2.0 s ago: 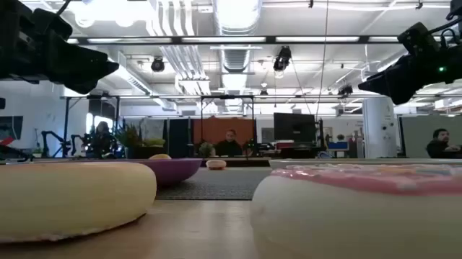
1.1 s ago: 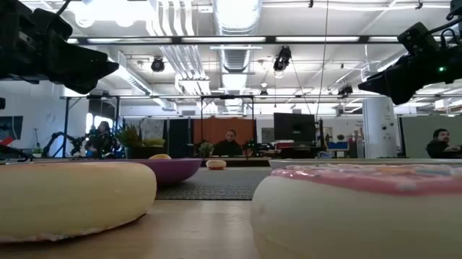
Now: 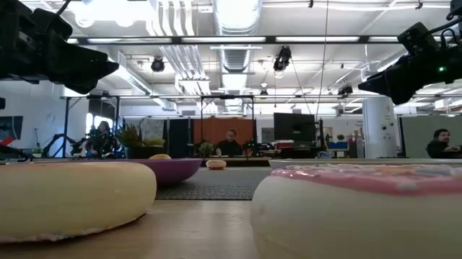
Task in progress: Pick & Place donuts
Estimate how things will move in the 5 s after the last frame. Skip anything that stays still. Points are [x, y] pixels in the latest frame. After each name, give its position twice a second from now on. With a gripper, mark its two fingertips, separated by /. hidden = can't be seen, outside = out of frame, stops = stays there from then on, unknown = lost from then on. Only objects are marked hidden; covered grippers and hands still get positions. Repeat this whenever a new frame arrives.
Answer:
robot's right gripper: [358, 87]/[366, 81] [358, 87]/[366, 81] [358, 87]/[366, 81] [358, 87]/[366, 81] [358, 87]/[366, 81] [358, 87]/[366, 81] [358, 87]/[366, 81] [358, 87]/[366, 81] [359, 88]/[365, 79] [355, 86]/[355, 70] [353, 50]/[354, 70]

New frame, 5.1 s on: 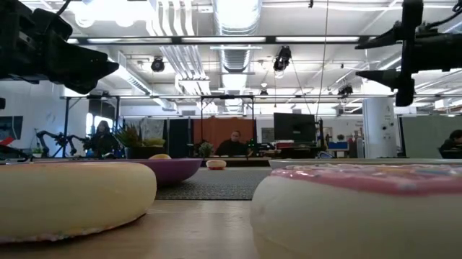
robot's left gripper: [114, 71]/[106, 64] [114, 71]/[106, 64] [114, 71]/[106, 64] [114, 71]/[106, 64] [114, 71]/[106, 64] [114, 71]/[106, 64] [114, 71]/[106, 64] [114, 71]/[106, 64] [114, 71]/[106, 64] [116, 52]/[108, 38] [114, 62]/[113, 48]
robot's right gripper: [354, 51]/[355, 73] [357, 54]/[356, 76] [393, 103]/[407, 123] outside outside outside outside [426, 111]/[425, 112] [443, 158]/[433, 162] [396, 113]/[385, 123] [351, 105]/[352, 115]

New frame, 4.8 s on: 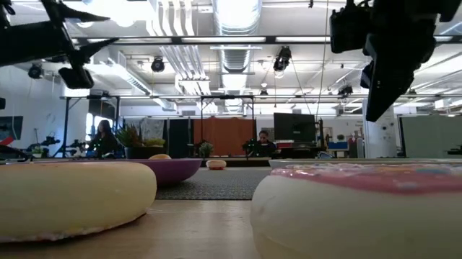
yellow-iced donut: [160, 161] [160, 161] [160, 161] [160, 161] [162, 162] hidden [190, 112] [218, 45] [222, 40] [226, 40] [244, 50]
robot's left gripper: [119, 43]/[115, 27] [94, 68]/[96, 56] [129, 106]/[135, 95] [139, 134]/[147, 127] [146, 155]/[153, 150] [162, 161]/[164, 160] [196, 82]/[196, 82] [214, 39]/[214, 39] [217, 32]/[217, 32] [221, 28]/[221, 28] [208, 43]/[213, 43]
robot's right gripper: [373, 110]/[370, 119] [335, 103]/[338, 111] [311, 115]/[315, 119] [311, 116]/[314, 120] [311, 117]/[314, 120] [310, 116]/[312, 120] [266, 73]/[265, 77] [231, 33]/[233, 37] [231, 39]/[236, 43] [224, 39]/[229, 45] [240, 56]/[240, 56]

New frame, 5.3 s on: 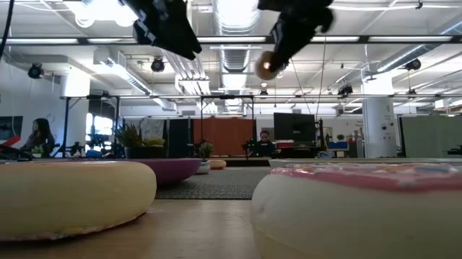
yellow-iced donut: [268, 65] [324, 116] [350, 147] hidden hidden hidden hidden hidden hidden hidden hidden
white-iced donut: hidden hidden hidden hidden hidden hidden hidden [190, 141] [205, 113] [230, 67] [245, 62]
robot's left gripper: [192, 54]/[197, 48] [168, 89]/[173, 81] [169, 91]/[173, 83] [168, 92]/[173, 84] [161, 125]/[169, 122] [160, 167]/[166, 166] [174, 155]/[180, 153] [179, 164]/[180, 164] [220, 76]/[220, 76] [232, 66]/[232, 66] [235, 66]/[235, 66]
robot's right gripper: [273, 71]/[272, 71] [333, 121]/[331, 120] [368, 163]/[364, 160] [417, 160]/[383, 155] [342, 95]/[339, 100] [332, 102]/[331, 105] [334, 103]/[331, 106] [330, 100]/[327, 104] [267, 50]/[259, 48] [254, 56]/[249, 53] [243, 58]/[237, 54]

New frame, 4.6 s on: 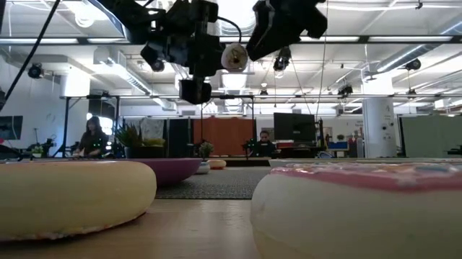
white-iced donut: [235, 58] [248, 64] [261, 70] [294, 99] [330, 147] [324, 162] hidden hidden hidden hidden hidden
blue-iced donut: [199, 168] [199, 168] [199, 168] [199, 168] [199, 168] [199, 168] [199, 168] [199, 167] [203, 159] [218, 118] [238, 79]
robot's left gripper: [234, 62]/[234, 62] [235, 66]/[235, 66] [238, 79]/[240, 70] [225, 72]/[229, 58] [208, 67]/[212, 54] [201, 70]/[205, 58] [189, 94]/[196, 87] [185, 154]/[193, 150] [191, 166]/[196, 163] [218, 115]/[218, 115] [236, 78]/[236, 78]
robot's right gripper: [252, 60]/[246, 56] [241, 57]/[237, 54] [243, 61]/[243, 61] [310, 82]/[310, 82] [333, 148]/[333, 148] [319, 149]/[320, 155] [329, 139]/[326, 141] [319, 104]/[318, 110] [322, 108]/[321, 114] [293, 82]/[295, 93] [248, 52]/[257, 71]

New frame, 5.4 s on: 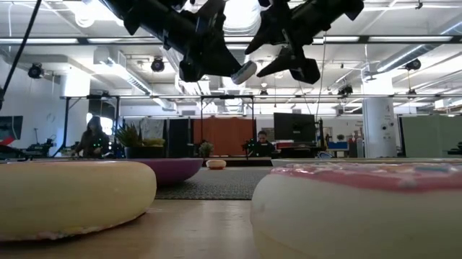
blue-iced donut: [244, 73] [247, 69] [285, 84] [308, 123] [308, 154] [308, 156] hidden hidden hidden hidden hidden
peach-iced donut: [216, 165] [216, 165] [216, 165] [216, 165] [216, 165] [216, 165] [216, 165] [216, 165] [215, 165] [216, 158] [225, 131]
robot's left gripper: [240, 71]/[240, 71] [243, 66]/[243, 66] [231, 82]/[237, 73] [202, 108]/[207, 103] [185, 108]/[190, 103] [185, 108]/[190, 103] [186, 112]/[193, 109] [200, 132]/[209, 129] [207, 157]/[216, 156] [210, 163]/[211, 163] [233, 110]/[233, 110]
robot's right gripper: [247, 56]/[257, 75] [247, 62]/[255, 77] [268, 81]/[270, 83] [317, 118]/[318, 121] [304, 154]/[305, 156] [308, 151]/[313, 159] [300, 123]/[304, 127] [305, 106]/[312, 109] [305, 105]/[312, 109] [305, 106]/[312, 109] [282, 77]/[288, 84]

